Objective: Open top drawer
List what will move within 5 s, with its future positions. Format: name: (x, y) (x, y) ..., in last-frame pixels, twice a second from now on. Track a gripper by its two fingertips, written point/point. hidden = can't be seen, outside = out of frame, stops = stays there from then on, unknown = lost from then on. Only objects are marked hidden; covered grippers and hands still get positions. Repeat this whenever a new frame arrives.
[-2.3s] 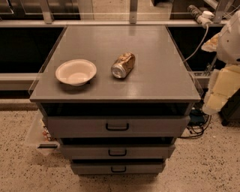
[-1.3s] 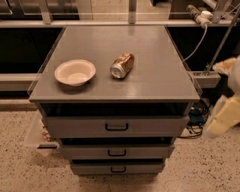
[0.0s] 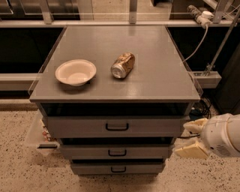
robot gripper with yellow fingers: (184, 126)/(175, 151) (180, 132)/(178, 139) (180, 129)/(180, 131) (181, 125)/(180, 127) (181, 121)/(180, 123) (177, 121)/(177, 123) (169, 118)/(168, 120) (160, 113)/(159, 115) (154, 110)/(153, 112) (153, 109)/(152, 111) (155, 111)/(154, 113)

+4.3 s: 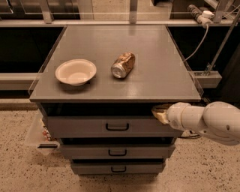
gray top drawer with black handle: (117, 121) (117, 122) (117, 124) (117, 125) (117, 126) (117, 127) (118, 128) stops
robot gripper with yellow fingers: (153, 108)/(152, 111) (154, 110)/(154, 112) (157, 113)/(156, 115) (160, 116)/(159, 118) (162, 119)/(161, 121) (165, 121)/(164, 124) (167, 124)/(166, 126) (167, 123)/(167, 125) (166, 115)/(166, 117) (166, 119)/(165, 122) (165, 123)/(165, 126)

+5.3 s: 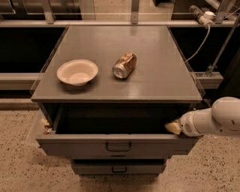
gray top drawer with black handle: (118, 130) (117, 130) (117, 131) (117, 133) (117, 135) (117, 137) (117, 139) (117, 141) stops
robot gripper with yellow fingers: (166, 124)/(165, 126) (168, 125)/(168, 128) (169, 128)/(169, 130) (170, 131)/(170, 134) (171, 135)/(171, 138) (172, 140)/(172, 142) (174, 144)/(174, 146) (175, 141)/(174, 144) (173, 127)/(172, 130) (172, 117)/(170, 123) (174, 112)/(169, 131)

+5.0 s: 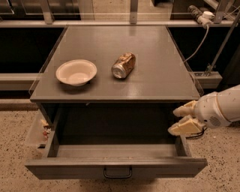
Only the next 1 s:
robot gripper with yellow fingers: (174, 112)/(169, 131) (184, 107)/(175, 150) (195, 117)/(186, 174)

